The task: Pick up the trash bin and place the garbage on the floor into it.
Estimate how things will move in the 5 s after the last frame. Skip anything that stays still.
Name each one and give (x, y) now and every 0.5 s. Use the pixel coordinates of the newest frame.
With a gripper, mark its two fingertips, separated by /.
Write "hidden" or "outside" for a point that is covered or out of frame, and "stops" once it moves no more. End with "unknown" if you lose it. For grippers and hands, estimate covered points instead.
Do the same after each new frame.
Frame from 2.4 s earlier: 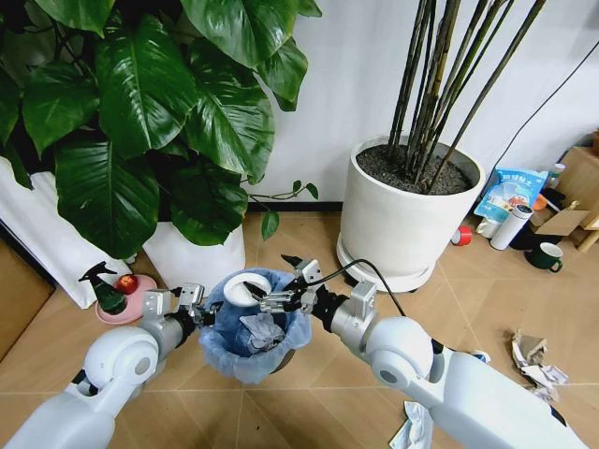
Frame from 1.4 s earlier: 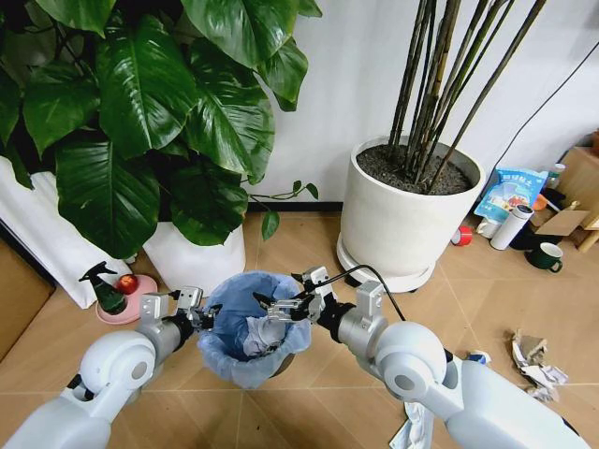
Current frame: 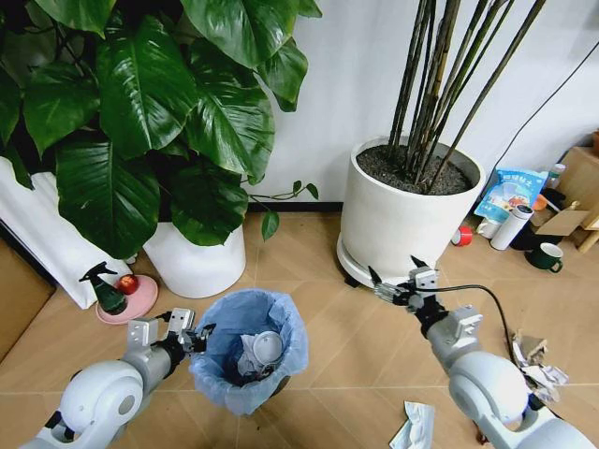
pale blue wrapper: (415, 429) (415, 429) (415, 429) (415, 429) (415, 429) (415, 429) (415, 429) (416, 429) (418, 402) (406, 319) (361, 257)
robot's right gripper: (409, 258)/(372, 268) (422, 266)/(386, 275) (444, 313)/(413, 331) (462, 388)/(433, 404) (468, 425)/(437, 437) (454, 429)/(425, 439) (436, 422)/(423, 426) (426, 425)/(425, 425) (423, 395)/(423, 395) (426, 291)/(426, 291) (368, 218)/(368, 218)

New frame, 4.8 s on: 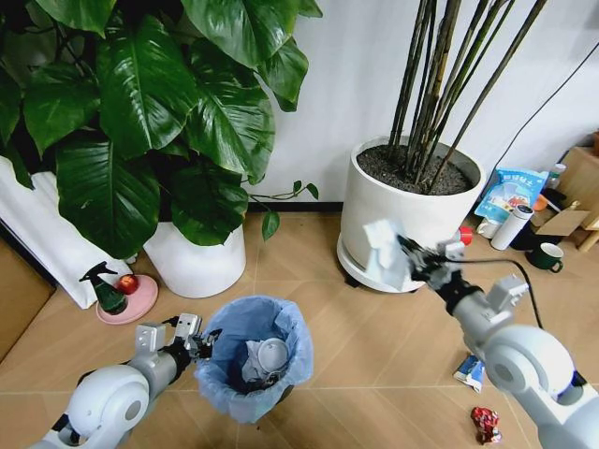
trash bin with blue liner: (255, 358) (259, 356) (263, 352) (264, 347) (261, 344) (255, 346) (254, 353) stops
white paper cup: (272, 355) (277, 353) (280, 351) (280, 346) (279, 343) (273, 344) (273, 349) stops
pale blue wrapper: (387, 254) (323, 262) (270, 276) (261, 313) (258, 338) (252, 338) (251, 344) stops
crushed red can: (486, 425) (486, 425) (486, 425) hidden hidden hidden hidden hidden (458, 411) (419, 402) (380, 393)
crumpled brown and white paper: (537, 366) (537, 366) (537, 366) (537, 366) (537, 366) (537, 366) (537, 366) (533, 364) (511, 355) (475, 348) (439, 341)
robot's left gripper: (218, 332)/(218, 332) (223, 327)/(223, 327) (228, 326)/(228, 326) (228, 321)/(228, 322) (227, 320)/(227, 320) (219, 323)/(220, 323) (218, 329)/(218, 329) stops
robot's right gripper: (402, 240)/(402, 240) (328, 221)/(328, 221) (272, 253)/(272, 253) (262, 268)/(254, 274) (287, 254)/(263, 269) (361, 250)/(328, 262) (407, 274)/(372, 283) (416, 278)/(380, 286) (411, 280)/(376, 287) stops

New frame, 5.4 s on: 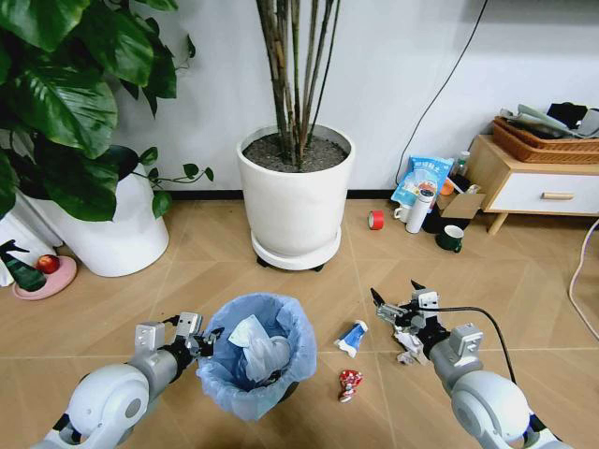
trash bin with blue liner: (257, 355) (257, 353) (256, 351) (256, 349) (256, 348) (256, 347) (256, 347) (255, 347) (253, 337) (264, 319) (286, 306)
white paper cup: (276, 352) (276, 349) (275, 347) (275, 345) (275, 344) (274, 343) (275, 344) (274, 343) (273, 336) (282, 321) (304, 311)
pale blue wrapper: (256, 346) (256, 344) (255, 342) (254, 340) (254, 339) (254, 339) (254, 339) (254, 339) (252, 330) (263, 313) (284, 302)
blue and white carton: (352, 339) (352, 339) (352, 339) (352, 339) (352, 339) (352, 339) (351, 338) (358, 325) (363, 273) (336, 219) (300, 224)
robot's left gripper: (221, 330)/(221, 330) (219, 324)/(219, 324) (222, 323)/(222, 323) (221, 323)/(221, 323) (221, 322)/(221, 322) (220, 322)/(221, 322) (221, 322)/(221, 322) (221, 322)/(221, 322) (221, 316)/(221, 317) (231, 293)/(232, 293) (257, 278)/(257, 278)
robot's right gripper: (408, 283)/(374, 290) (413, 303)/(386, 317) (401, 323)/(381, 343) (382, 330)/(359, 343) (371, 341)/(344, 341) (357, 344)/(335, 338) (353, 344)/(344, 341) (350, 340)/(350, 340) (373, 285)/(373, 285) (335, 215)/(335, 215) (303, 233)/(303, 233)

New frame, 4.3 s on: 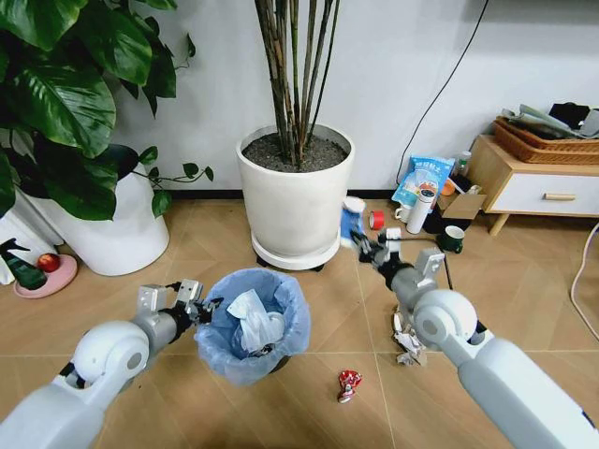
trash bin with blue liner: (253, 325) (281, 310) (284, 302) (277, 298) (259, 304) (254, 306) (260, 309) stops
white paper cup: (271, 326) (299, 315) (302, 308) (295, 305) (277, 311) (273, 312) (279, 314) stops
pale blue wrapper: (252, 319) (280, 305) (281, 304) (272, 306) (256, 312) (251, 313) (258, 315) stops
blue and white carton: (352, 223) (311, 214) (291, 260) (274, 308) (257, 315) (253, 316) (259, 318) stops
crushed red can: (349, 385) (349, 385) (349, 385) (349, 385) (349, 385) (349, 385) (349, 385) (349, 385) (349, 385) (346, 383) (347, 364)
robot's left gripper: (221, 300)/(221, 300) (249, 288)/(250, 288) (252, 276)/(252, 276) (250, 273)/(250, 273) (225, 281)/(225, 281) (223, 282)/(223, 282) (230, 285)/(230, 285) stops
robot's right gripper: (351, 230)/(351, 230) (314, 219)/(314, 219) (295, 252)/(295, 252) (302, 249)/(286, 259) (360, 250)/(337, 274) (373, 315)/(359, 344) (368, 357)/(360, 389) (357, 372)/(350, 405) (350, 373)/(346, 408) (343, 377)/(340, 397) (342, 381)/(341, 386)

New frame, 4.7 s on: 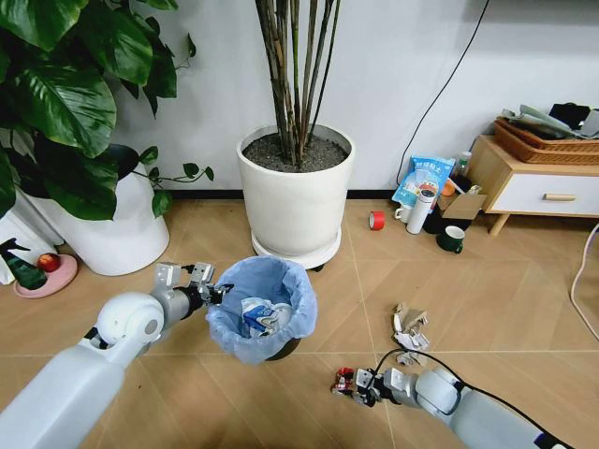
trash bin with blue liner: (262, 309) (262, 310) (264, 310) (276, 303) (285, 298) (286, 297) (277, 301) (265, 307) (266, 306) (267, 308) (268, 310)
white paper cup: (281, 315) (280, 316) (283, 316) (293, 310) hidden hidden hidden hidden hidden hidden hidden
pale blue wrapper: (259, 316) (259, 317) (262, 316) (273, 310) (282, 306) (284, 304) (275, 308) (262, 313) stops
blue and white carton: (260, 318) (260, 319) (262, 318) (273, 313) (282, 309) (284, 307) (275, 311) (264, 318) (266, 316) (267, 318) (268, 321)
crushed red can: (344, 381) (349, 349) (345, 311) (319, 257) (297, 256) (300, 288) (297, 304) (285, 308) stops
robot's left gripper: (231, 286)/(231, 286) (232, 287)/(232, 287) (231, 287)/(231, 287) (241, 284)/(242, 284) (259, 276)/(259, 276) (257, 273)/(257, 273) (243, 280)/(243, 280) (234, 284)/(234, 284) stops
robot's right gripper: (342, 380)/(340, 392) (343, 374)/(341, 379) (344, 288)/(341, 292) (322, 225)/(318, 229) (289, 261)/(285, 266) (297, 259)/(282, 276) (353, 225)/(321, 237) (414, 277)/(384, 277) (441, 329)/(410, 323) (425, 341)/(401, 334) (411, 343)/(401, 340)

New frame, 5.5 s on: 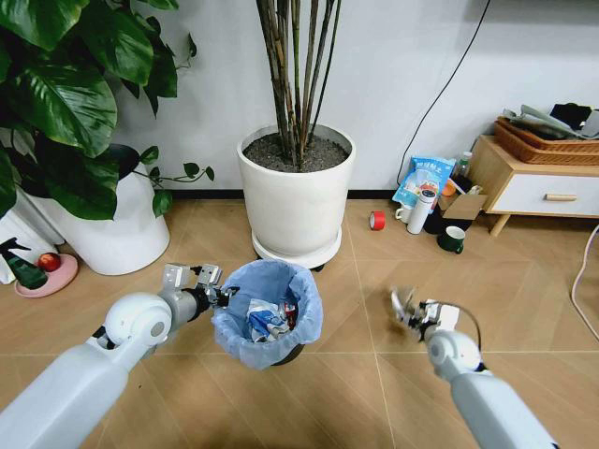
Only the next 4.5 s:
trash bin with blue liner: (268, 313) (269, 315) (271, 316) (272, 313) (270, 311) (267, 311) (263, 314) (260, 317) (259, 320) (258, 323)
pale blue wrapper: (266, 318) (266, 319) (268, 319) (270, 317) (266, 317) (260, 319) (257, 322) (254, 325) (253, 327) (252, 329)
blue and white carton: (268, 324) (268, 324) (270, 325) (270, 323) (265, 323) (260, 324) (257, 327) (254, 331) (252, 333) (250, 335)
crumpled brown and white paper: (407, 310) (374, 227) (310, 233) (280, 283) (279, 301) (272, 304) (269, 308) (267, 311) stops
robot's left gripper: (237, 288)/(237, 288) (236, 288)/(236, 288) (238, 290)/(238, 290) (241, 289)/(241, 289) (241, 287)/(241, 287) (233, 288)/(233, 288) (230, 294)/(230, 294) (227, 294)/(227, 294) (224, 296)/(225, 296) (224, 299)/(224, 299)
robot's right gripper: (406, 340)/(406, 340) (419, 305)/(419, 305) (364, 206)/(363, 206) (301, 277)/(294, 282) (319, 258)/(294, 274) (354, 221)/(318, 236) (411, 222)/(371, 233) (422, 242)/(382, 251) (423, 245)/(382, 254) (424, 247)/(383, 256)

